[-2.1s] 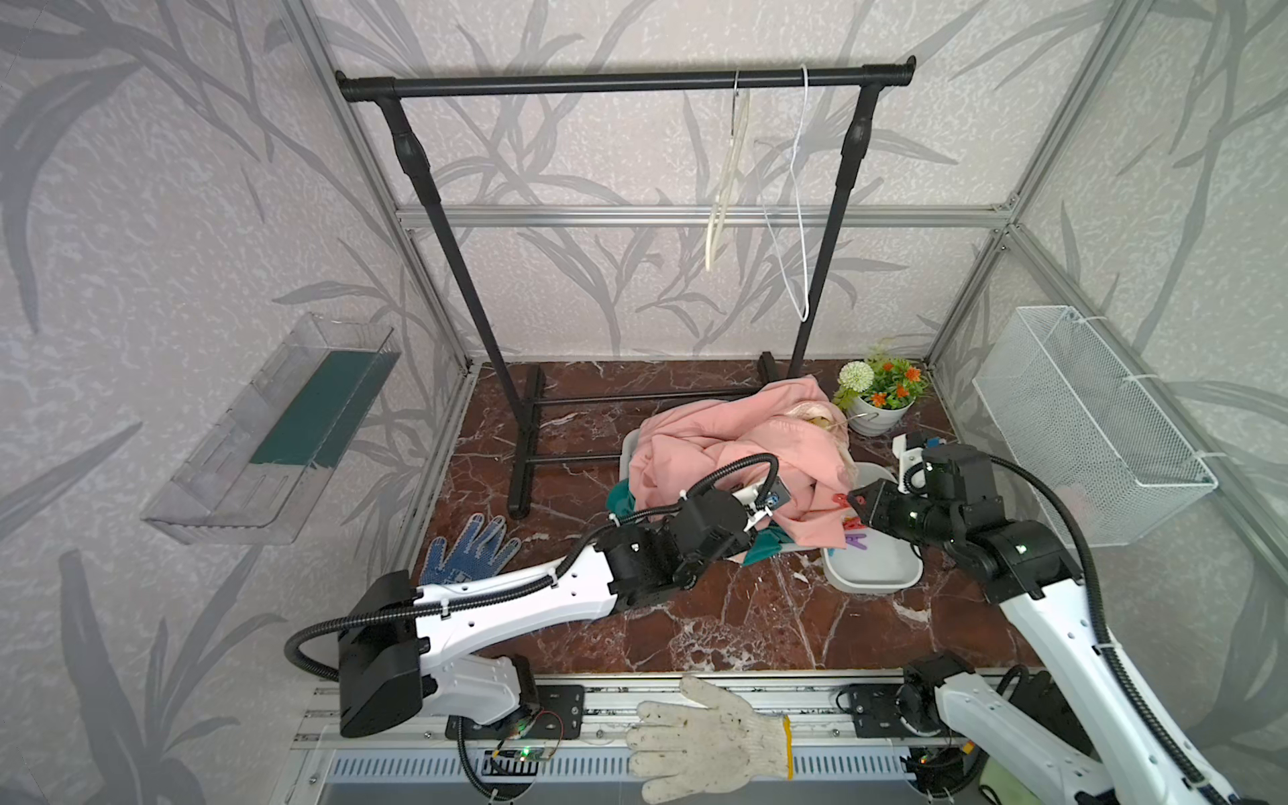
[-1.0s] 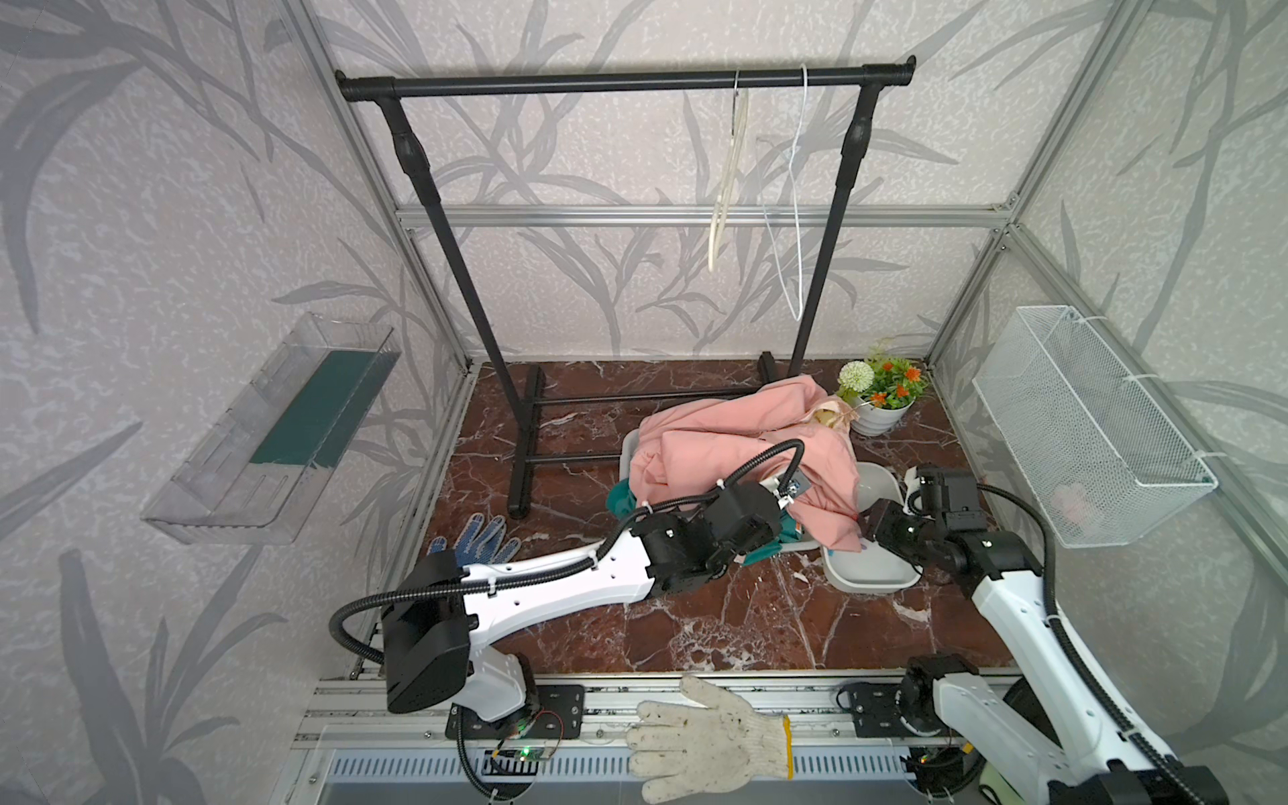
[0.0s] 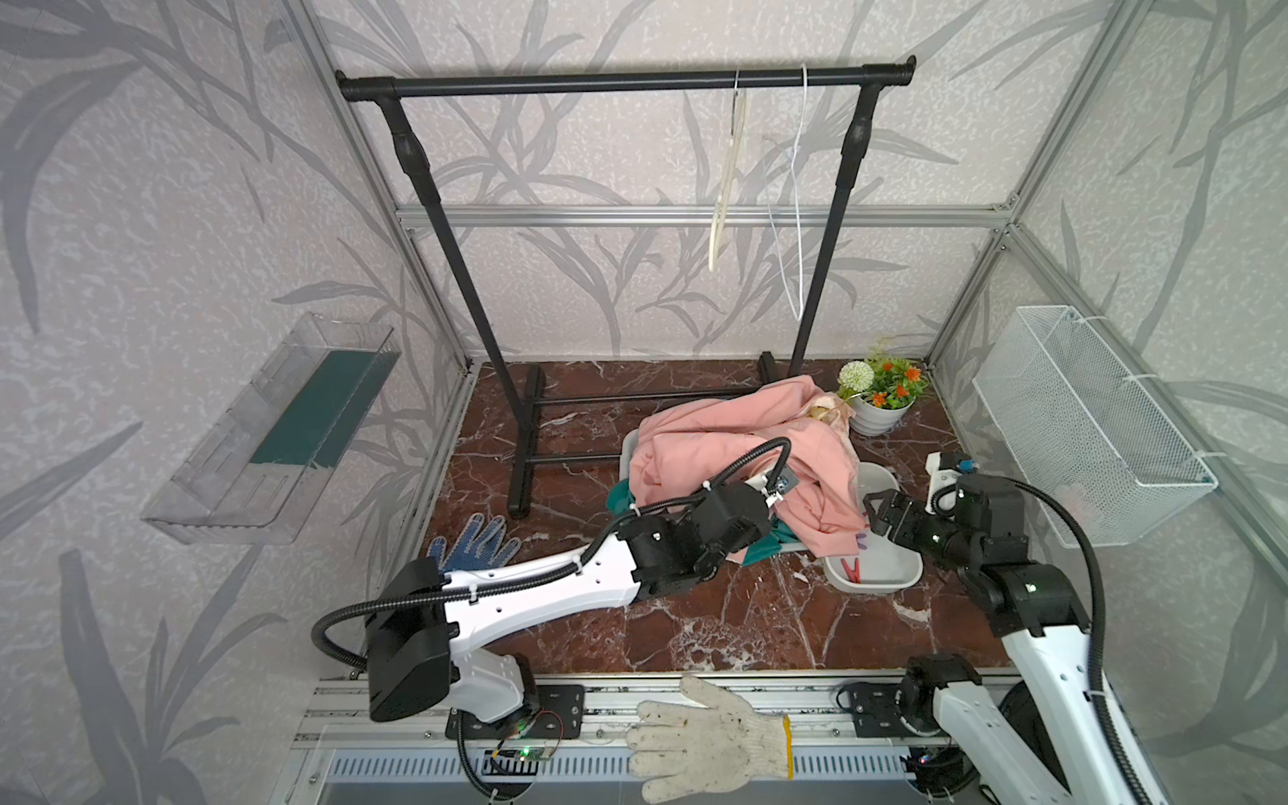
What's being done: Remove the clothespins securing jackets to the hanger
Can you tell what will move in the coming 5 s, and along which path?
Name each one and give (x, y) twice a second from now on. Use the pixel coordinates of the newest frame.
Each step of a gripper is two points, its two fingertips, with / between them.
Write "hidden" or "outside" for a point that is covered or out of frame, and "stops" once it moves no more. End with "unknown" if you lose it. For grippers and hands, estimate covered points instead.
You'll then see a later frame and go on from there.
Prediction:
pink jacket: (751, 457) (747, 465) stops
left gripper: (787, 501)/(793, 511) (747, 507)/(753, 517) (728, 504)/(735, 516) (718, 504)/(726, 516) (707, 505)/(714, 520) (694, 503)/(704, 514) (682, 500)/(690, 509) (663, 494)/(669, 503) (652, 486)/(658, 494) (646, 479)/(656, 489) (656, 484)/(673, 495)
right gripper: (865, 495)/(867, 521) (861, 455)/(863, 479) (818, 425)/(825, 452) (788, 404)/(799, 432) (776, 396)/(787, 418) (772, 390)/(779, 404) (771, 385)/(777, 397) (767, 388)/(774, 399) (765, 391)/(773, 401) (784, 386)/(789, 396) (796, 382)/(800, 392)

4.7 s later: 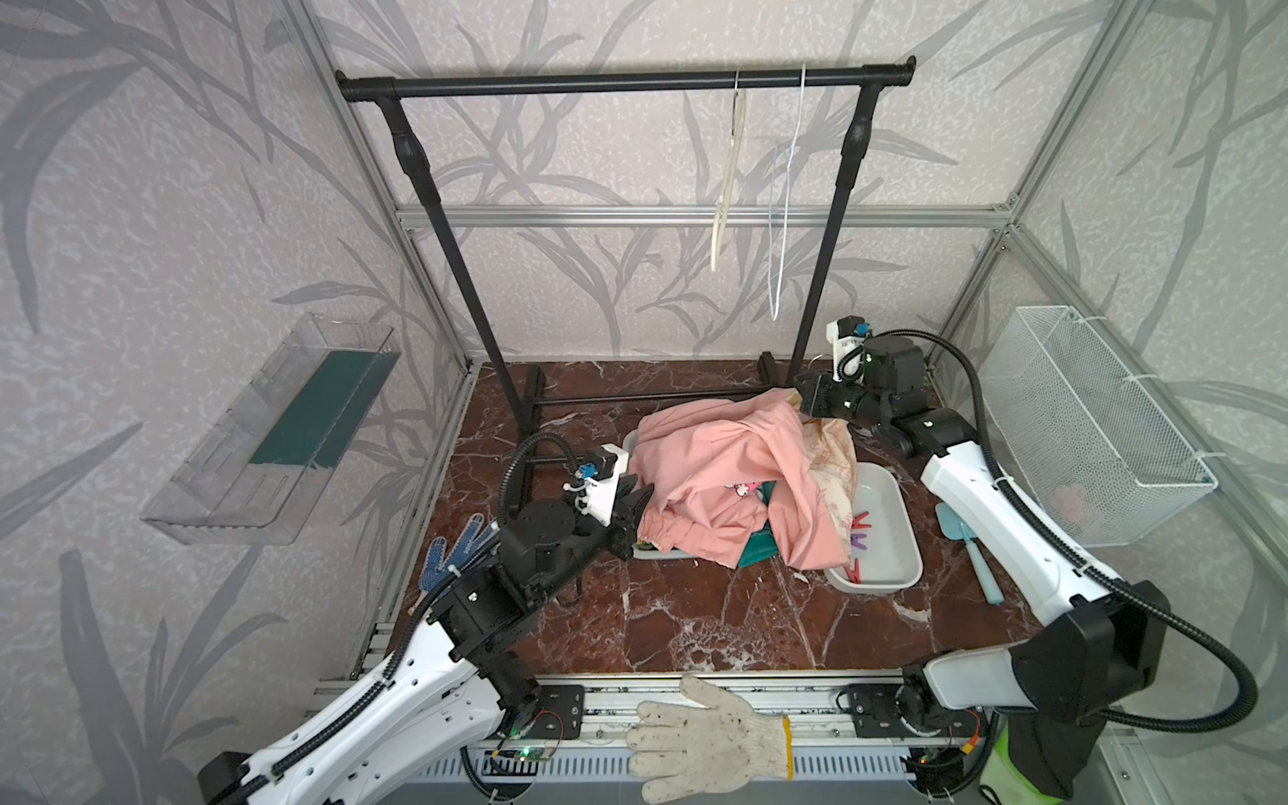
yellow hanger: (793, 415) (793, 415) (798, 413) (803, 411) (805, 411) (801, 411) (799, 411) (797, 411) (807, 411) (788, 412) (755, 417)
left gripper: (640, 477)/(654, 487) (666, 489)/(686, 501) (636, 493)/(654, 505) (606, 497)/(621, 510) (614, 483)/(630, 487) (684, 469)/(710, 487) (706, 477)/(717, 489) (680, 477)/(688, 493) (640, 469)/(650, 485) (674, 444)/(692, 449) (719, 414)/(736, 421)
right gripper: (795, 382)/(799, 392) (797, 382)/(801, 392) (806, 383)/(809, 393) (815, 384)/(818, 394) (817, 384)/(819, 394) (811, 384)/(813, 394) (809, 384)/(811, 394) (809, 384)/(811, 394) (824, 384)/(826, 394) (799, 388)/(801, 398) (763, 392)/(765, 402)

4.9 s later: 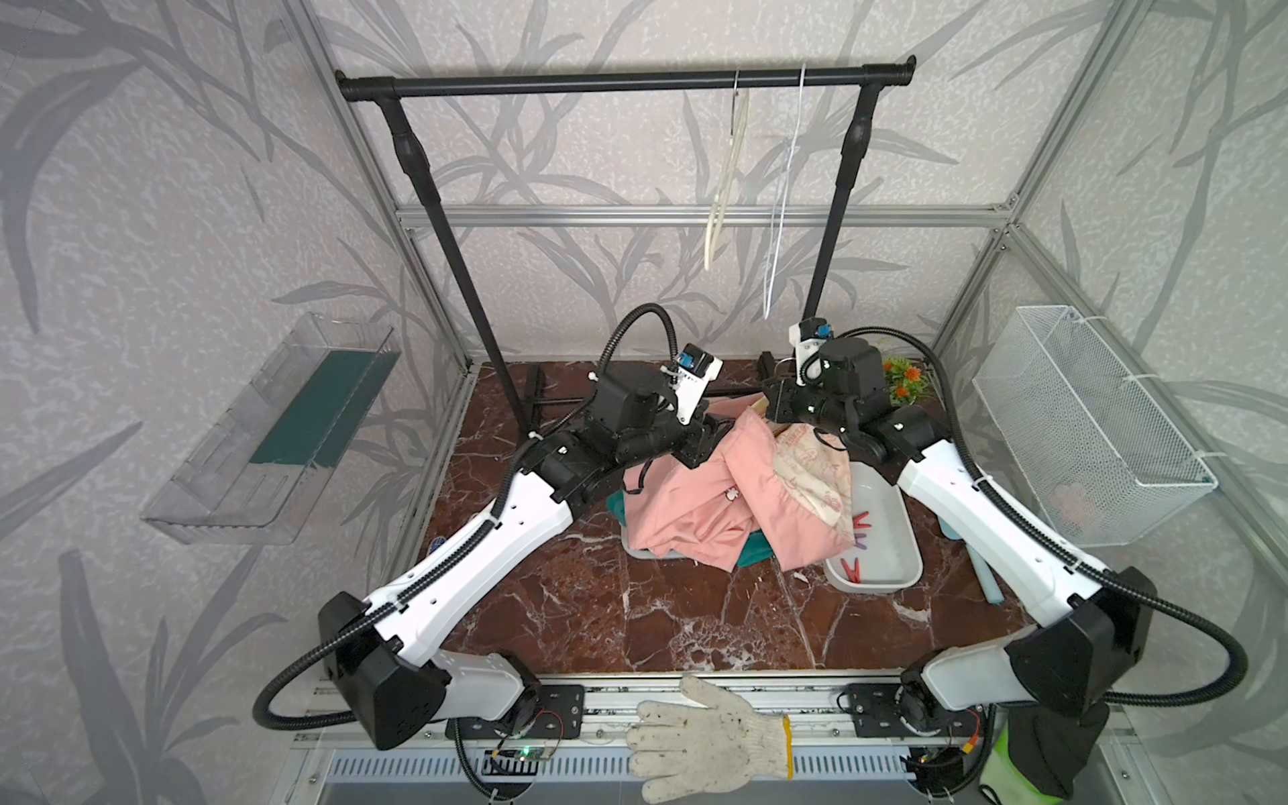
left gripper: (717, 417)/(735, 423) (732, 397)/(749, 414) (733, 405)/(744, 414) (729, 408)/(737, 416) (720, 410)/(728, 418) (717, 414)/(725, 422) (715, 425)/(723, 433) (723, 430)/(734, 439) (741, 440)/(755, 452) (753, 452)/(766, 466) (758, 449)/(770, 463)
right gripper: (765, 392)/(767, 402) (751, 391)/(754, 401) (743, 390)/(749, 402) (744, 387)/(752, 411) (818, 409)/(826, 434) (799, 413)/(820, 444) (791, 400)/(808, 426) (786, 391)/(796, 408) (782, 391)/(788, 401) stops

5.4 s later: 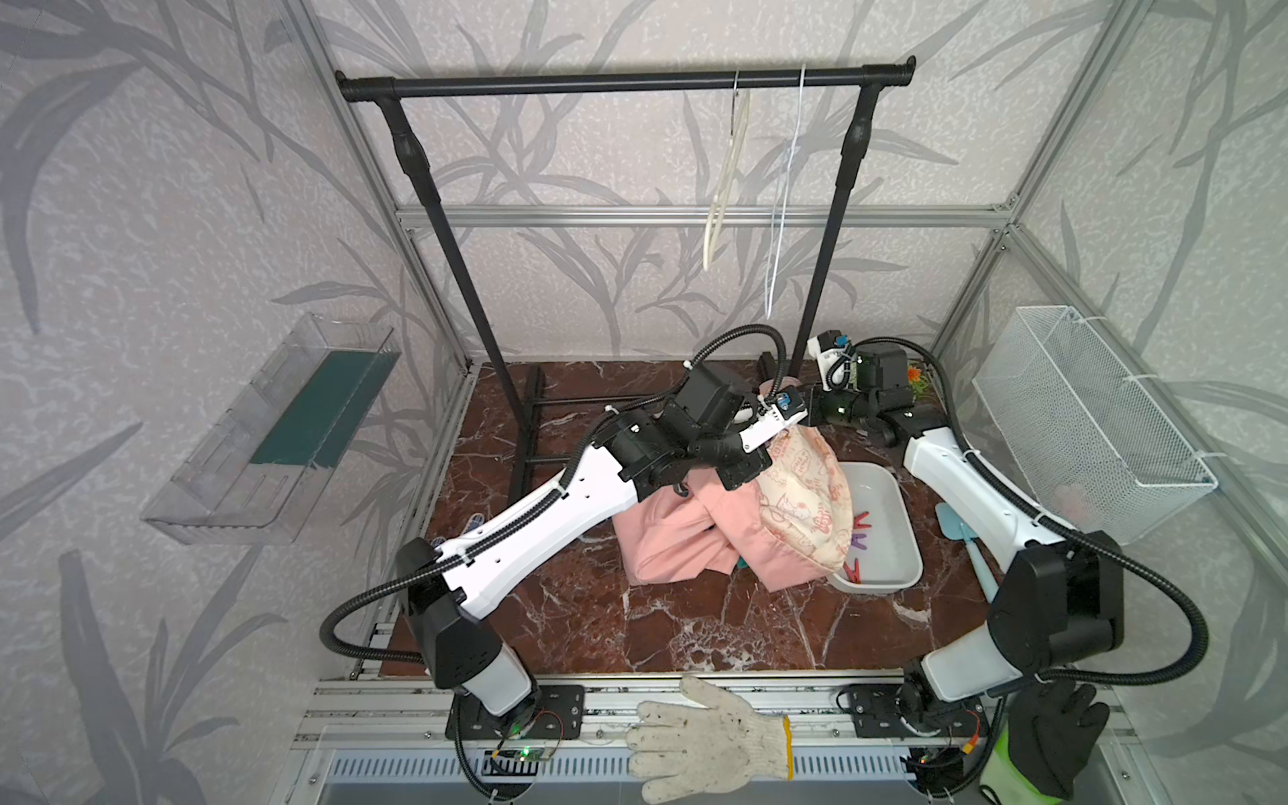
yellow hanger: (755, 439) (741, 437) (737, 434) (737, 430) (737, 419) (733, 395) (734, 385) (739, 380) (741, 373) (740, 364) (739, 357)
left gripper: (763, 447)/(773, 461) (735, 458)/(743, 472) (721, 456)/(730, 471) (714, 453)/(724, 467) (699, 449)/(709, 463) (703, 422)/(712, 433) (706, 404)/(714, 414) (708, 393)/(716, 403) (708, 373)/(718, 386) (710, 349)/(722, 367) (714, 332)/(728, 357)
right gripper: (779, 392)/(785, 402) (785, 391)/(791, 401) (793, 390)/(797, 400) (792, 387)/(797, 398) (785, 403)/(791, 414) (766, 400)/(778, 421) (759, 403)/(781, 430) (759, 393)/(783, 424) (758, 385)/(780, 416) (759, 382)/(779, 412) (757, 371)/(776, 400)

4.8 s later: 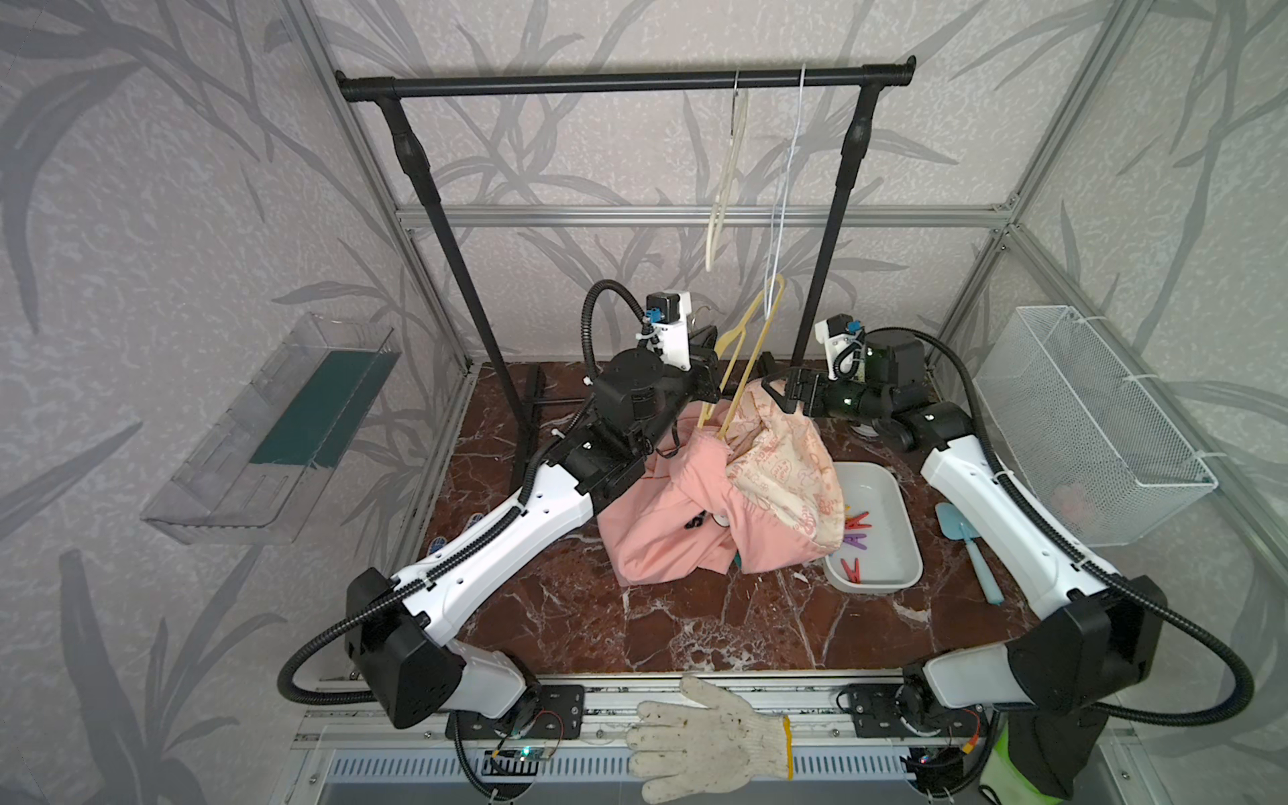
yellow hanger: (739, 358) (740, 355) (745, 352) (749, 349) (751, 347) (751, 344) (753, 342) (753, 334) (752, 333) (751, 332) (736, 332)
left gripper: (712, 334)/(727, 356) (715, 327)/(729, 359) (719, 321)/(733, 360) (729, 321)/(741, 362) (734, 343)/(742, 378) (724, 388)/(732, 400) (728, 407)/(737, 417) (724, 409)/(732, 417) (720, 411)/(729, 418) (716, 414)/(725, 420) (702, 413)/(711, 419)
right gripper: (763, 380)/(783, 411) (747, 363)/(767, 390) (741, 360)/(762, 383) (750, 356)/(764, 376) (753, 350)/(762, 364) (753, 344)/(759, 352) (755, 338)/(761, 346) (753, 330)/(759, 340) (752, 329)/(758, 339) (751, 328)/(757, 338) (743, 324)/(757, 343)

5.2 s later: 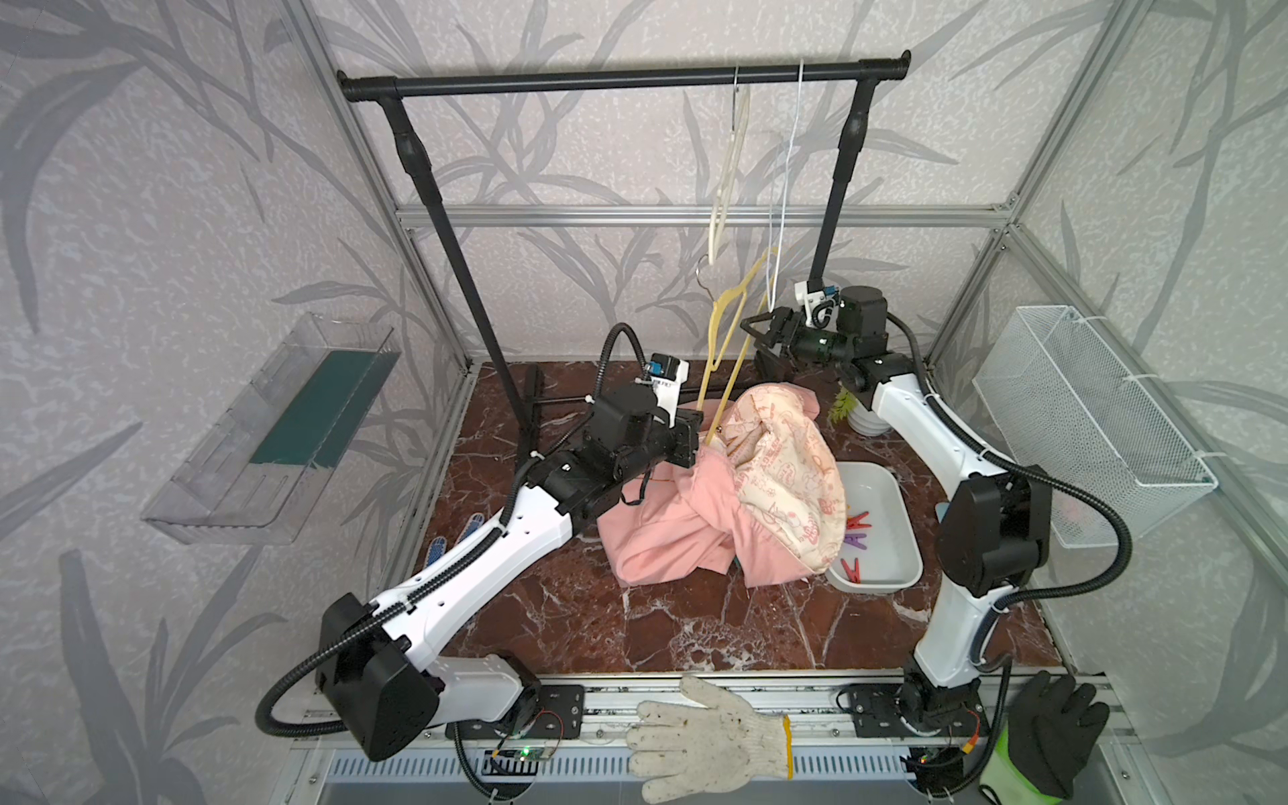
yellow hanger: (728, 332) (682, 312) (666, 249) (664, 188) (669, 169) (670, 170) (664, 213) stops
left gripper: (696, 413)/(704, 419) (664, 405)/(674, 411) (647, 353)/(657, 358) (642, 300)/(652, 304) (649, 278)/(659, 282) (651, 276)/(666, 276) (637, 344)/(665, 336) (624, 435)/(649, 430) (612, 514)/(640, 513) (644, 532)/(667, 535) (666, 533)/(686, 539)
right gripper: (739, 322)/(757, 346) (731, 330)/(757, 360) (728, 339)/(757, 368) (724, 346)/(754, 375) (724, 350)/(752, 378) (732, 354)/(755, 383) (760, 366)/(778, 395) (801, 386)/(819, 415) (783, 407)/(798, 430) (754, 425)/(763, 445) (739, 435)/(745, 453)

